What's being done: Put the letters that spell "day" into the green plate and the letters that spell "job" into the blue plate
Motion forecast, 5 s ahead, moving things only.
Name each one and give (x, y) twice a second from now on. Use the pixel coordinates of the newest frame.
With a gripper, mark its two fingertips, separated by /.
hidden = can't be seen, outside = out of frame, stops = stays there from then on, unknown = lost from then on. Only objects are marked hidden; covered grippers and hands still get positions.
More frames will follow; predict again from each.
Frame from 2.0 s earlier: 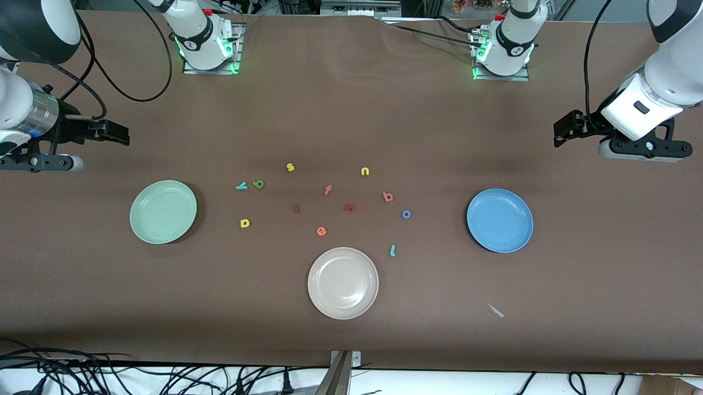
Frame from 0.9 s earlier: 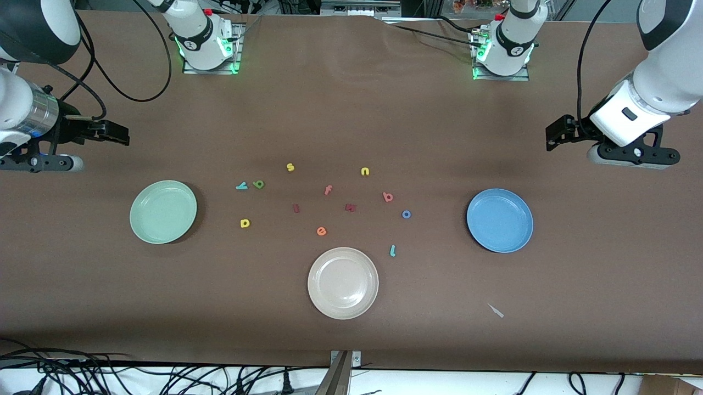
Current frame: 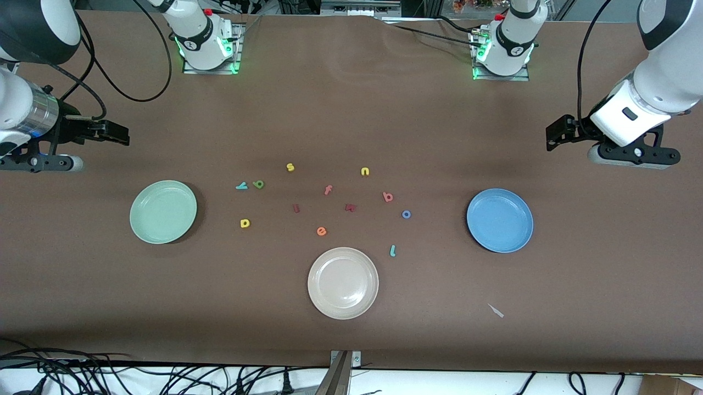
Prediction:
robot's left gripper: (549, 147)/(591, 151) (549, 147)/(591, 151) (549, 147)/(591, 151) (548, 147)/(590, 151) (548, 147)/(590, 151) (548, 147)/(590, 151) (546, 146)/(588, 151) (546, 146)/(588, 151) (543, 146)/(586, 151) (527, 149)/(568, 156) (486, 154)/(523, 165)

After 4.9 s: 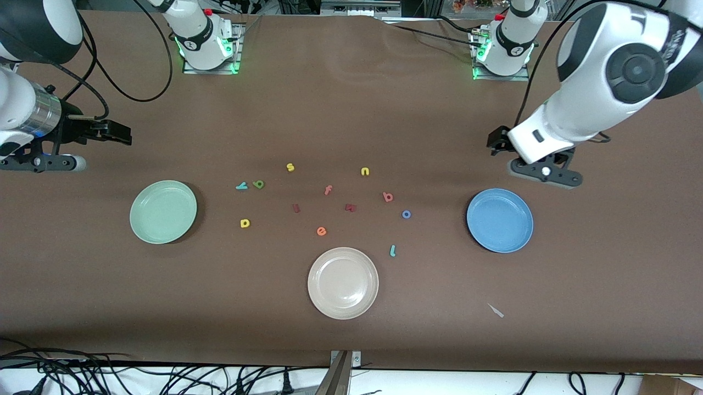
robot's left gripper: (494, 152)/(533, 161) (450, 176)/(485, 188) (407, 220)/(436, 232) (380, 228)/(407, 240) (379, 237)/(400, 246) (383, 243)/(401, 251) (389, 249)/(394, 251) (405, 249)/(408, 250) (465, 246)/(468, 248) (496, 242)/(500, 243) (487, 231)/(504, 239)
robot's right gripper: (89, 141)/(129, 142) (93, 141)/(133, 141) (103, 148)/(142, 148) (118, 170)/(156, 168) (163, 190)/(198, 189) (205, 214)/(236, 215) (229, 220)/(258, 221) (229, 221)/(257, 221) (229, 223)/(256, 223) (233, 226)/(256, 226) (236, 227)/(255, 227)

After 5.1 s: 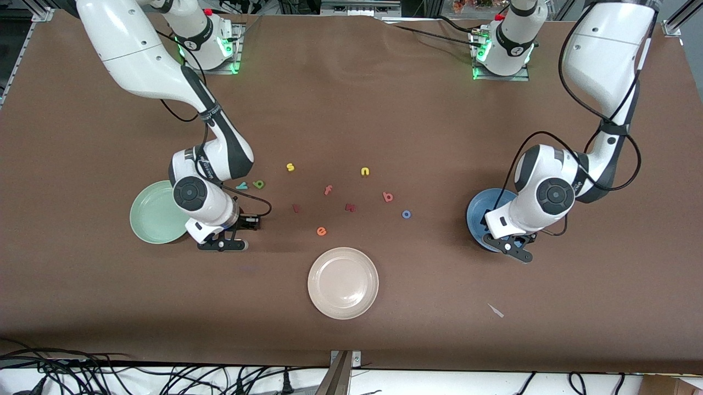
blue letter o: (406, 214) (406, 214) hidden hidden hidden hidden hidden hidden hidden hidden (493, 215)
robot's left gripper: (487, 227)/(508, 237) (449, 216)/(479, 228) (400, 210)/(430, 208) (387, 214)/(414, 208) (396, 214)/(409, 210) (401, 216)/(409, 214) (427, 218)/(435, 216) (472, 212)/(481, 211) (487, 209)/(504, 209) (460, 206)/(491, 208) (405, 194)/(436, 191)
robot's right gripper: (236, 227)/(254, 228) (238, 228)/(253, 228) (238, 228)/(252, 228) (238, 227)/(252, 227) (240, 227)/(250, 227) (241, 227)/(249, 227) (238, 227)/(247, 227) (208, 224)/(217, 222) (178, 210)/(187, 207) (172, 208)/(181, 205) (166, 209)/(184, 203)

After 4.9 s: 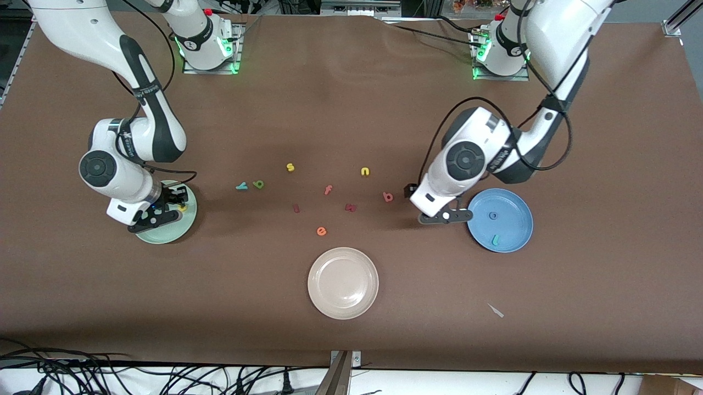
red letter b: (388, 196) hidden hidden hidden hidden hidden hidden hidden hidden (514, 214) (514, 214)
robot's left gripper: (415, 195)/(446, 193) (378, 197)/(406, 192) (379, 200)/(403, 196) (382, 196)/(390, 194) (391, 200)/(399, 198) (434, 202)/(443, 202) (489, 204)/(498, 205) (511, 205)/(519, 207) (501, 208)/(527, 216) (514, 199)/(548, 211) (553, 175)/(597, 187)
robot's right gripper: (169, 208)/(182, 204) (167, 210)/(196, 201) (190, 200)/(218, 190) (206, 195)/(231, 180) (211, 202)/(230, 179) (227, 203)/(242, 179) (232, 204)/(240, 179) (236, 203)/(241, 178) (241, 199)/(244, 183) stops

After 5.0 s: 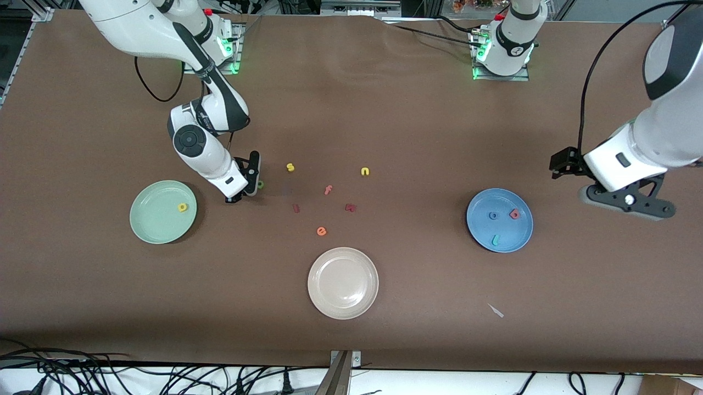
robot's left gripper: (555, 174)/(600, 185) (560, 157)/(604, 163) (563, 143)/(606, 147) (570, 144)/(613, 147) (571, 144)/(615, 147) (561, 142)/(604, 147) stops
robot's right gripper: (243, 195)/(244, 187) (243, 195)/(244, 187) (237, 198)/(239, 190) (190, 211)/(193, 203) (159, 218)/(166, 206) (157, 222)/(180, 200) (190, 208)/(218, 195) (218, 195)/(248, 191) (240, 187)/(268, 187) (244, 182)/(272, 183) (245, 183)/(271, 182)

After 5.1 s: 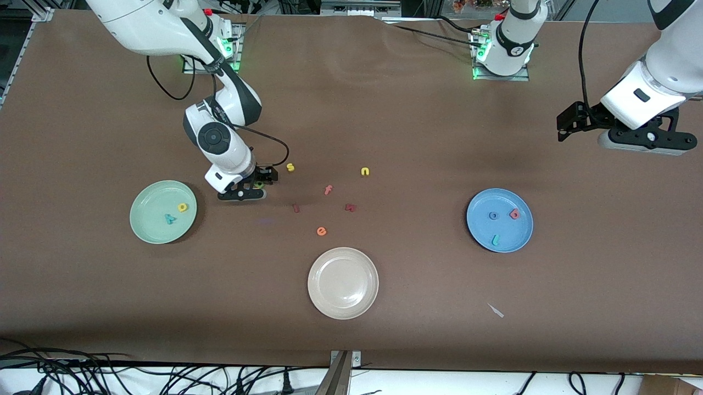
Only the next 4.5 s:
robot's right gripper: (244, 184)/(270, 182) (243, 184)/(269, 182) (246, 185)/(267, 182) (249, 184)/(266, 182) (251, 184)/(265, 182) (253, 184)/(264, 183) (253, 184)/(264, 183) (251, 184)/(262, 183) (248, 186)/(259, 185) (231, 195)/(242, 193)

